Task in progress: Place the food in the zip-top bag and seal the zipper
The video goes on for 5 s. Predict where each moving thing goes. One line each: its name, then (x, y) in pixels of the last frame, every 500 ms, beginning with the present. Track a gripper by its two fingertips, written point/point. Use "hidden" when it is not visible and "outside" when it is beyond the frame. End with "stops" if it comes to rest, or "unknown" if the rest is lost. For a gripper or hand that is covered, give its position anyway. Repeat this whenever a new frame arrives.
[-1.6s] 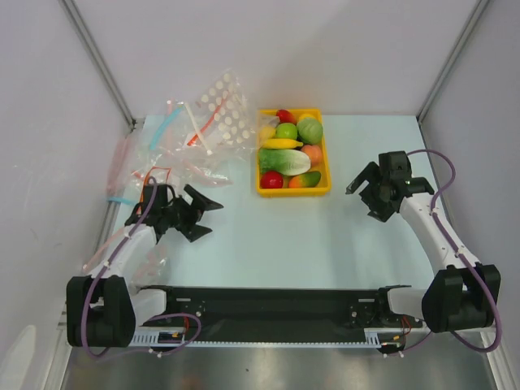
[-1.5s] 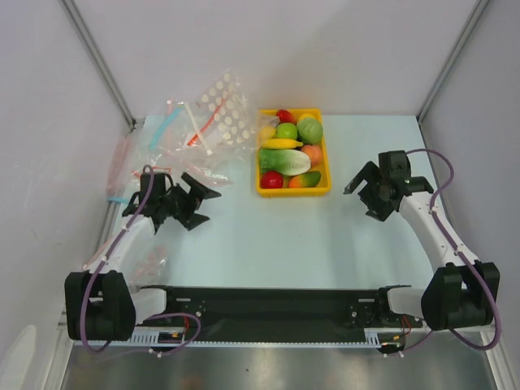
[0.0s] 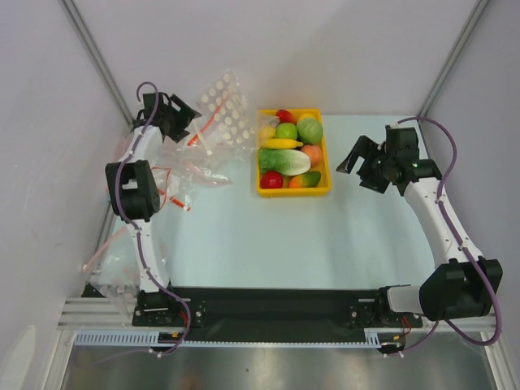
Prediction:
clear polka-dot zip-top bag: (223, 116) (225, 117) (227, 118) (230, 117) (222, 135) (213, 154) (210, 170) (221, 178) (228, 184) stops
robot's left gripper: (189, 132)/(200, 116) (200, 143)/(209, 129) (210, 141)/(210, 141) (209, 127)/(209, 127) (194, 118)/(194, 118) (199, 136)/(199, 136) (228, 183)/(228, 183) (242, 187)/(242, 187) (249, 190)/(249, 190) (251, 193)/(251, 193) (247, 194)/(254, 194)
robot's right gripper: (339, 169)/(361, 182) (340, 169)/(362, 183) (343, 169)/(365, 183) (328, 142)/(344, 152) (290, 135)/(303, 140) (276, 141)/(288, 146) (274, 154)/(287, 161) (265, 165)/(277, 172) (252, 166)/(263, 171) (249, 166)/(254, 168) (251, 169)/(251, 169)

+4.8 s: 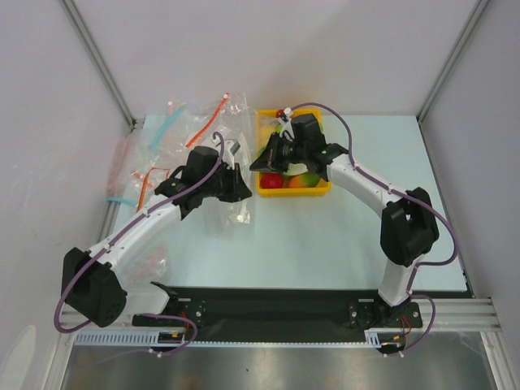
clear polka-dot zip-top bag: (230, 185) (229, 185) (229, 185) (229, 184) (230, 184) (231, 184) (229, 182) (227, 180) (229, 180) (232, 179) (234, 174)
robot's left gripper: (251, 194)/(251, 194) (240, 197)/(257, 198) (218, 182)/(245, 179) (220, 169)/(241, 167) (234, 176)/(251, 175) (238, 182)/(249, 181) (243, 189)/(243, 189) (242, 183)/(242, 183) (246, 184)/(246, 184) stops
robot's right gripper: (251, 168)/(251, 168) (252, 171)/(252, 171) (253, 173)/(253, 173) (251, 168)/(251, 168) (250, 166)/(250, 166) (250, 167)/(250, 167) (251, 167)/(251, 167) (256, 166)/(267, 170) (249, 167)/(259, 170) (252, 173)/(260, 174) (259, 176)/(259, 176)

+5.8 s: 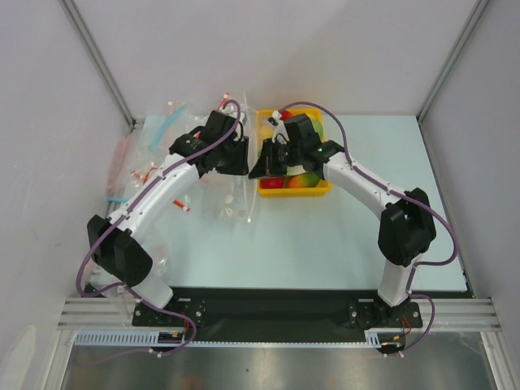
clear polka-dot zip-top bag: (231, 172) (232, 172) (234, 170) (230, 176) (216, 183) (212, 191) (218, 191) (223, 186) stops
robot's left gripper: (238, 170)/(248, 171) (245, 182)/(245, 182) (251, 177)/(251, 177) (226, 173)/(226, 173) (196, 174)/(196, 174) (195, 184)/(195, 184) (216, 185)/(216, 185) (221, 183)/(221, 183) stops
robot's right gripper: (250, 177)/(250, 177) (251, 175)/(251, 175) (247, 176)/(258, 177) (275, 191)/(288, 194) (257, 187)/(270, 189) (238, 193)/(254, 194) (252, 196)/(269, 198) (261, 172)/(277, 175) (283, 159)/(299, 152) (279, 160)/(291, 147) (275, 165)/(286, 152)

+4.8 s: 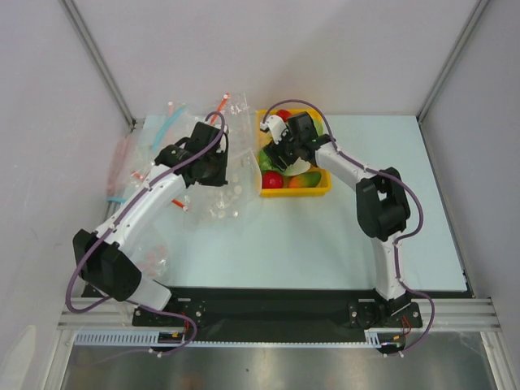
clear polka-dot zip-top bag: (223, 186) (223, 186) (223, 186) (223, 186) (226, 184) (237, 178) (246, 175) (239, 180) (236, 178) (233, 172) (225, 170)
green and white napa cabbage: (284, 162) (284, 162) (287, 161) (294, 150) (295, 141) (282, 130) (256, 124) (244, 147) (241, 149) (248, 149) (257, 156)
yellow banana: (281, 144) (281, 144) (283, 142) (277, 134) (271, 135) hidden hidden (279, 136) stops
green apple: hidden hidden (286, 132) (286, 130) hidden (275, 161) (274, 162) (276, 161) hidden hidden (278, 156)
robot's left gripper: (222, 182)/(222, 182) (222, 184)/(222, 184) (222, 184)/(222, 184) (224, 182)/(224, 182) (229, 182)/(229, 182) (244, 168)/(244, 168) (251, 169)/(251, 169) (243, 170)/(243, 170) (238, 167)/(238, 167) (238, 162)/(238, 162) (239, 157)/(239, 157)
robot's right gripper: (275, 164)/(286, 151) (279, 162)/(281, 159) (284, 155)/(284, 155) (290, 141)/(290, 140) (302, 141)/(302, 141) (295, 115)/(295, 115) (264, 122)/(264, 122) (255, 145)/(255, 145) (253, 152)/(255, 146) (260, 155)/(267, 149) (266, 167)/(269, 165)

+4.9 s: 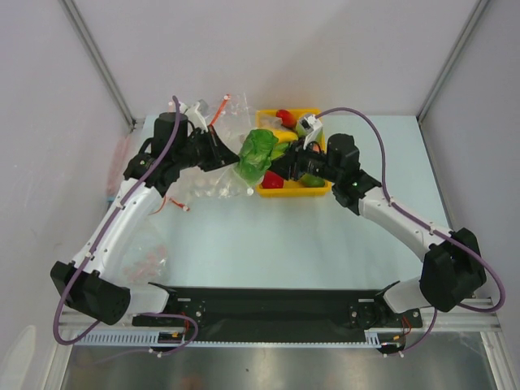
clear polka-dot zip-top bag: (225, 170) (223, 171) (227, 184) (236, 166) (248, 154) (254, 159) (250, 173) (242, 182) (240, 186) (241, 188) (262, 179)
green and white napa cabbage: (257, 155) (256, 164) (254, 175) (263, 155) (269, 134) (267, 128) (266, 139) (261, 154) (253, 164) (242, 174) (256, 168)
robot's left gripper: (239, 158)/(239, 158) (243, 160)/(243, 160) (243, 174)/(243, 174) (250, 158)/(250, 158) (254, 144)/(254, 144) (256, 144)/(256, 144) (255, 145)/(255, 145) (257, 142)/(257, 142) (257, 151)/(257, 151) (263, 151)/(263, 151) (258, 153)/(258, 153)
robot's right gripper: (266, 165)/(269, 163) (257, 179)/(266, 172) (255, 177)/(255, 177) (263, 153)/(263, 153) (278, 130)/(278, 130) (277, 125)/(277, 125) (271, 141)/(271, 141) (266, 164)/(266, 164) (267, 158)/(267, 158) (251, 170)/(252, 165) (268, 163)/(277, 157)

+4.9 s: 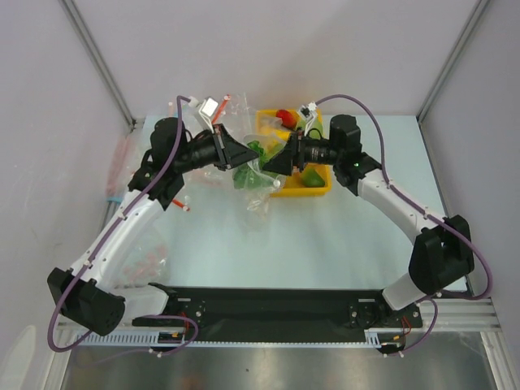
clear polka-dot zip-top bag: (258, 179) (272, 178) (265, 182) (260, 183) (263, 178) (252, 181) (236, 193) (226, 204) (224, 207) (221, 210) (221, 211)
green and white napa cabbage: (253, 167) (264, 169) (257, 174) (253, 177) (259, 173) (247, 180) (229, 195) (221, 207) (218, 210) (216, 213) (216, 214)
robot's left gripper: (258, 154)/(258, 154) (258, 156)/(258, 156) (257, 161)/(257, 161) (255, 157)/(255, 157) (253, 156)/(253, 156) (220, 176)/(220, 176) (202, 182)/(202, 182) (216, 195)/(216, 195) (216, 198)/(216, 198) (210, 194)/(210, 194) (207, 193)/(207, 193)
robot's right gripper: (262, 167)/(269, 161) (277, 151)/(288, 147) (284, 145)/(295, 146) (287, 181)/(301, 181) (292, 179)/(292, 179) (278, 163)/(278, 163) (259, 171)/(259, 171) (264, 169)/(281, 167) (291, 162)/(310, 168) (271, 172)/(294, 174) (267, 181)/(288, 182)

